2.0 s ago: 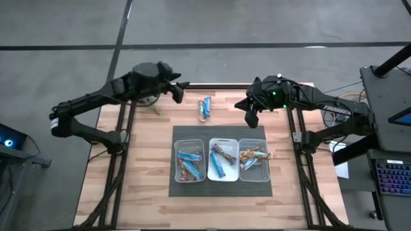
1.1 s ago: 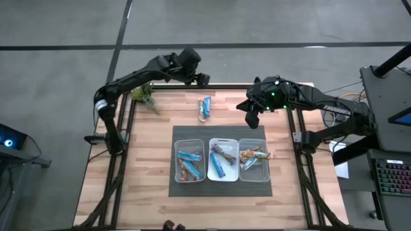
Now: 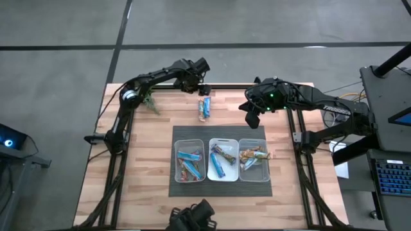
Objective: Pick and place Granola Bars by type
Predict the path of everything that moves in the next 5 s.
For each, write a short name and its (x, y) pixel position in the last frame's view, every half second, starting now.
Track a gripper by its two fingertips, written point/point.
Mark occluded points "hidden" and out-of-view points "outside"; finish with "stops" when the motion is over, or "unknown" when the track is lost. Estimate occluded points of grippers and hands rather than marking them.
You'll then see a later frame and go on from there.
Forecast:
tan and light blue granola bar: (202, 110) (202, 110) (202, 110) (202, 110) (202, 110) (201, 110) (199, 109) (199, 108) (202, 100) (217, 107) (235, 119)
robot's left gripper: (192, 94)/(201, 95) (194, 94)/(203, 95) (197, 92)/(205, 94) (195, 96)/(203, 99) (198, 100)/(204, 103) (197, 104)/(203, 107) (197, 104)/(202, 106) (199, 105)/(201, 106) (201, 98)/(203, 99) (218, 89)/(220, 90) (240, 107)/(241, 109)
robot's right gripper: (239, 108)/(239, 108) (239, 108)/(239, 108) (239, 107)/(239, 107) (240, 107)/(240, 107) (240, 107)/(240, 107) (240, 106)/(240, 106) (240, 106)/(240, 106) (240, 106)/(240, 106) (240, 106)/(240, 106) (250, 107)/(250, 107) (268, 102)/(268, 102)

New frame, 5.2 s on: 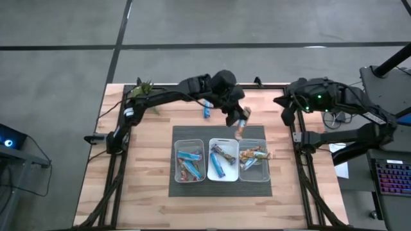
tan and light blue granola bar: (243, 123) (253, 142) (252, 155) (254, 153) (251, 156) (248, 158) (250, 164) (252, 169) stops
robot's left gripper: (245, 115)/(246, 118) (256, 134)/(257, 136) (257, 148)/(257, 150) (257, 146)/(258, 148) (252, 150)/(253, 152) (250, 151)/(251, 152) (248, 151)/(251, 154) (252, 150)/(254, 154) (255, 144)/(255, 144) (236, 118)/(236, 118) (209, 111)/(209, 111)
robot's right gripper: (273, 101)/(273, 101) (276, 99)/(276, 98) (276, 99)/(276, 99) (276, 99)/(276, 99) (276, 98)/(276, 98) (276, 98)/(276, 98) (276, 98)/(276, 98) (276, 98)/(276, 98) (276, 98)/(276, 98) (275, 98)/(275, 98) (259, 101)/(259, 101)

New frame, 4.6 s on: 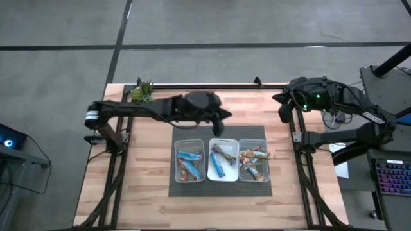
robot's left gripper: (232, 114)/(232, 114) (203, 110)/(203, 110) (187, 107)/(187, 107) (184, 105)/(184, 105) stops
robot's right gripper: (273, 97)/(273, 97) (254, 101)/(254, 101) (232, 107)/(232, 107) (222, 97)/(222, 97) (216, 83)/(216, 83) (207, 85)/(213, 83) (203, 91)/(213, 89) (204, 97)/(213, 95) (205, 101)/(213, 99) stops

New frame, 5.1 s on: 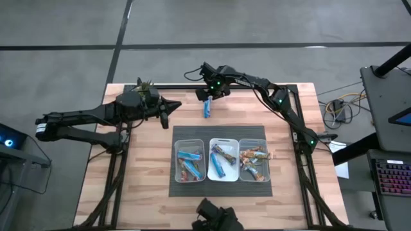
blue granola bar: (207, 107) (207, 107) (207, 107) (208, 107) (208, 106) (209, 105) (210, 103) (213, 109) (219, 123) (229, 142) (232, 148)
robot's right gripper: (203, 101)/(211, 100) (204, 104)/(212, 103) (202, 104)/(208, 103) (204, 105)/(208, 104) (206, 104)/(208, 104) (207, 104)/(208, 104) (204, 98)/(205, 98) (211, 105)/(212, 104) (214, 121)/(215, 120) (225, 142)/(226, 141) (232, 148)/(232, 147)

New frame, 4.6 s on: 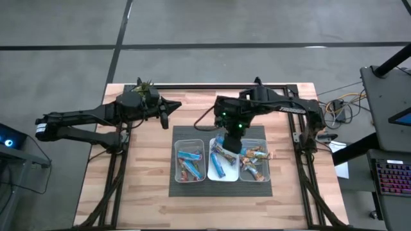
blue granola bar: (231, 146) (233, 149) (234, 153) (228, 154) (225, 153) (225, 157) (225, 159) (224, 162) stops
robot's right gripper: (227, 145)/(227, 144) (232, 148)/(232, 147) (229, 148)/(229, 147) (223, 153)/(224, 152) (221, 153)/(221, 151) (223, 155)/(223, 154) (222, 156)/(223, 155) (220, 160)/(222, 158) (219, 160)/(222, 156) (219, 153)/(219, 153) (232, 136)/(232, 136)

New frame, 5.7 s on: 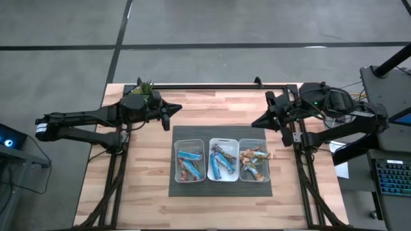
robot's left gripper: (182, 106)/(182, 106) (184, 116)/(184, 116) (174, 116)/(174, 116) (166, 115)/(166, 115) (166, 122)/(166, 122) (168, 124)/(168, 124) (164, 123)/(164, 123) (163, 123)/(163, 123) (165, 126)/(165, 126) (166, 130)/(166, 130) (166, 131)/(166, 131)
robot's right gripper: (252, 126)/(252, 126) (259, 119)/(259, 119) (268, 127)/(268, 127) (272, 128)/(272, 128) (269, 132)/(269, 132) (264, 135)/(264, 135) (264, 135)/(264, 135) (264, 134)/(264, 134) (262, 134)/(262, 134) (262, 135)/(262, 135) (260, 139)/(260, 139)

